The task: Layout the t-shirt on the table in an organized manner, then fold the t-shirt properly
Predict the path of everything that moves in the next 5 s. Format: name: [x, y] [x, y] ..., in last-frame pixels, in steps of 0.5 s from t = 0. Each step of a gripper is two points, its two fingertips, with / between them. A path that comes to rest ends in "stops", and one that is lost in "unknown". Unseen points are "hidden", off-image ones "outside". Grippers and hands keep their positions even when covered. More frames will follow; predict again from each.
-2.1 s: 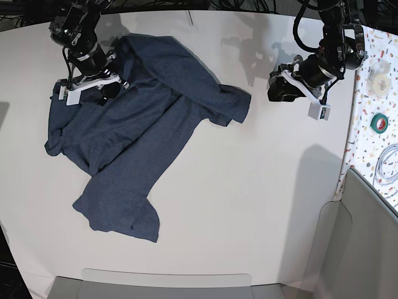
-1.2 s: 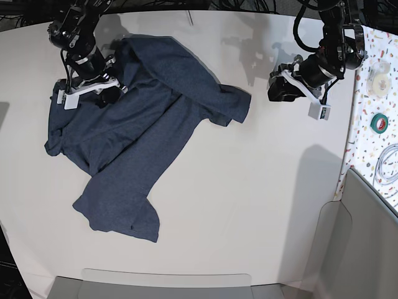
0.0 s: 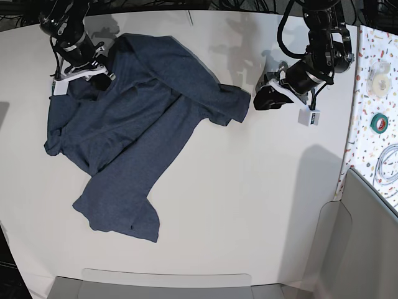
navy blue t-shirt: [132, 126] [133, 128] [135, 129] [135, 130] [135, 131] [136, 132] stops
robot's left gripper: [263, 105]/[254, 105] [263, 120]/[254, 121] [243, 113]/[240, 119] [235, 132]/[224, 131] [206, 117]/[184, 109] [202, 126]/[181, 118] [187, 122]/[167, 111] [196, 124]/[175, 114] [199, 122]/[180, 114] [205, 120]/[187, 114] [205, 124]/[186, 116]
robot's right gripper: [111, 83]/[111, 83] [130, 85]/[129, 85] [146, 88]/[146, 88] [157, 93]/[156, 92] [159, 95]/[159, 95] [161, 96]/[160, 96] [175, 89]/[175, 89] [177, 81]/[176, 81] [180, 81]/[180, 81] [185, 83]/[185, 83] [185, 82]/[185, 82]

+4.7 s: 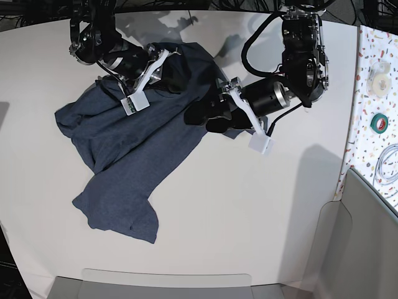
robot's left gripper: [204, 125]/[185, 116] [205, 124]/[186, 116] [216, 121]/[198, 116] [206, 114]/[187, 108] [205, 113]/[187, 105] [214, 118]/[195, 112] [215, 110]/[199, 103] [213, 105]/[197, 102] [235, 116]/[218, 114] [272, 117]/[254, 114] [268, 103]/[252, 100]
robot's right gripper: [185, 82]/[185, 82] [185, 82]/[185, 82] [185, 83]/[185, 83] [187, 81]/[187, 81] [187, 83]/[186, 83] [187, 84]/[187, 84] [183, 81]/[183, 82] [187, 86]/[186, 87] [183, 93]/[182, 93] [192, 81]/[185, 84] [180, 75]/[180, 75]

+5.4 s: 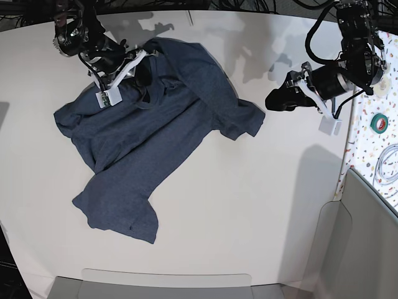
navy blue t-shirt: [141, 131] [141, 131] [141, 131] [141, 126] [139, 122] [139, 121] [139, 121] [139, 121] [136, 120] [131, 119] [126, 120]
robot's left gripper: [273, 104]/[264, 103] [271, 104]/[268, 103] [273, 94]/[273, 94] [288, 103]/[287, 104] [279, 118]/[275, 117] [265, 110]/[261, 109] [265, 105]/[261, 105] [265, 104]/[262, 103] [266, 100]/[262, 100] [266, 97]/[262, 96] [284, 114]/[281, 113]
robot's right gripper: [151, 77]/[151, 77] [152, 76]/[151, 76] [140, 79]/[140, 79] [135, 36]/[134, 36] [117, 34]/[103, 30] [75, 74]/[66, 67] [80, 96]/[74, 86] [87, 109]/[80, 101] [68, 129]/[68, 128] [42, 154]/[42, 153] [16, 156]/[0, 132]

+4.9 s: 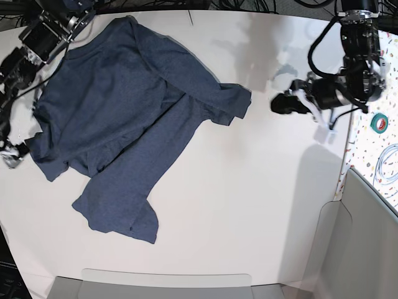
navy blue t-shirt: [126, 120] [126, 120] [126, 120] [121, 123] [107, 132] [92, 141] [92, 141] [91, 140] [90, 139] stops
robot's left gripper: [274, 104]/[271, 104] [274, 120]/[272, 119] [272, 112]/[270, 111] [272, 110]/[270, 109] [272, 110]/[270, 109] [272, 111]/[270, 110] [272, 129]/[269, 129] [257, 129]/[254, 128] [242, 152]/[238, 152] [195, 188]/[184, 188] [138, 179]/[126, 170]
robot's right gripper: [24, 162]/[7, 139] [71, 103]/[71, 102] [76, 92]/[76, 92] [89, 102]/[89, 102] [54, 124]/[54, 124] [49, 148]/[49, 148] [49, 108]/[33, 104] [72, 70]/[68, 70] [58, 59]/[55, 59] [58, 87]/[56, 86] [67, 120]/[64, 119]

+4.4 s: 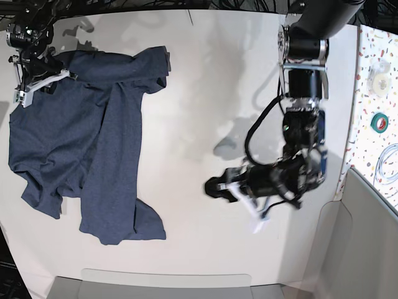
navy blue t-shirt: [89, 138] [89, 138] [89, 138] [89, 138] [104, 133] [115, 127] [117, 127] [124, 125] [134, 123] [138, 123] [137, 122]
robot's left gripper: [214, 185]/[206, 186] [137, 176]/[125, 168] [147, 211]/[134, 204] [186, 236]/[172, 230] [210, 234]/[196, 228] [236, 238]/[221, 235] [195, 204]/[181, 198] [184, 202]/[170, 195] [190, 197]/[176, 194] [218, 215]/[203, 213] [249, 201]/[235, 204]
robot's right gripper: [57, 85]/[54, 84] [62, 108]/[60, 106] [113, 154]/[110, 154] [139, 151]/[136, 151] [199, 126]/[196, 126] [193, 157]/[190, 157] [194, 144]/[191, 144] [207, 129]/[204, 129] [230, 118]/[228, 119] stops

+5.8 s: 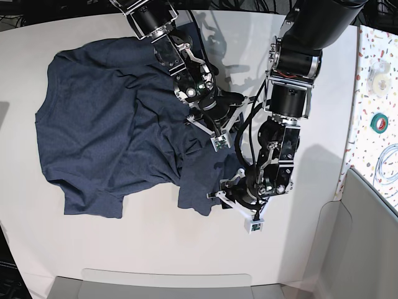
navy blue t-shirt: [137, 122] [137, 122] [137, 122] [139, 124] [141, 126] [147, 127] [162, 128] [172, 126] [178, 124] stops
robot's left gripper: [233, 199]/[219, 200] [230, 195]/[215, 197] [228, 195]/[213, 197] [222, 191]/[216, 192] [235, 208]/[235, 208] [270, 204]/[269, 204] [317, 175]/[317, 175] [328, 135]/[327, 135] [331, 100]/[330, 100] [331, 93]/[327, 94] [356, 127]/[346, 132]
robot's right gripper: [232, 117]/[229, 118] [232, 117]/[229, 117] [232, 117]/[229, 117] [232, 116]/[230, 117] [232, 115]/[230, 116] [219, 125]/[216, 126] [138, 135]/[135, 135] [101, 120]/[99, 119] [97, 114]/[94, 112] [87, 102]/[84, 100] [64, 108]/[59, 104]

